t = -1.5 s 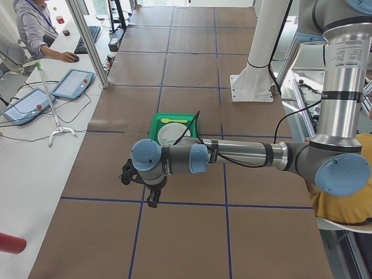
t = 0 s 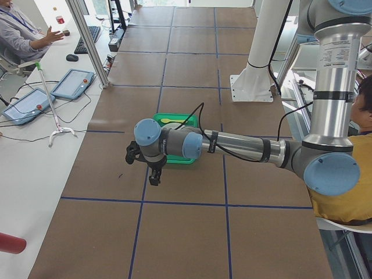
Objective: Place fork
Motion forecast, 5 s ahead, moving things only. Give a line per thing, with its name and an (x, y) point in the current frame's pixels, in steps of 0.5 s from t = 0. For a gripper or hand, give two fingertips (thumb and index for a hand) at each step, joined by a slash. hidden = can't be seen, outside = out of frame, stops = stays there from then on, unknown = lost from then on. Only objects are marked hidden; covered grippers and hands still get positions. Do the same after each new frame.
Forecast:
pale green plastic fork: hidden hidden hidden (175, 140) (175, 140) (175, 139) (176, 138) (175, 140) (172, 148) (170, 154) (169, 154)
black robot gripper: (154, 185)/(155, 182) (158, 171)/(159, 168) (162, 157)/(163, 153) (166, 144)/(167, 141) (168, 145)/(168, 141) (169, 143)/(169, 140) (171, 141)/(171, 138) (171, 142)/(171, 140) (168, 150)/(168, 148) (166, 156)/(166, 154) (165, 156)/(165, 154)
human hand on the left: (51, 27)/(60, 31) (48, 36)/(55, 40) (45, 45)/(50, 48) (42, 53)/(45, 55) (42, 52)/(45, 55) stops
human hand on the right: outside outside outside (48, 41)/(47, 45) (47, 41)/(49, 44) (47, 41)/(48, 43) (46, 40)/(48, 43) (44, 39)/(46, 42) (39, 37)/(41, 41) (36, 36)/(39, 40) (41, 31)/(43, 35)

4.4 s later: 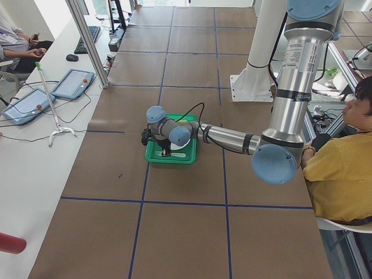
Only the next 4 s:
black robot gripper: (166, 156)/(166, 154) (165, 156)/(165, 154) (165, 157)/(165, 154) (158, 167)/(158, 163) (147, 180)/(148, 176) (147, 190)/(148, 186) (149, 199)/(150, 195) (150, 208)/(151, 204) (150, 207)/(151, 203)
human hand on the left: (39, 49)/(42, 55) (39, 50)/(43, 55) (42, 51)/(44, 55) outside outside outside outside (62, 37)/(66, 41) (49, 57)/(47, 63)
human hand on the right: (35, 36)/(38, 40) (38, 34)/(40, 38) (50, 23)/(51, 27) (59, 19)/(61, 23) (67, 20)/(70, 23) outside outside outside outside

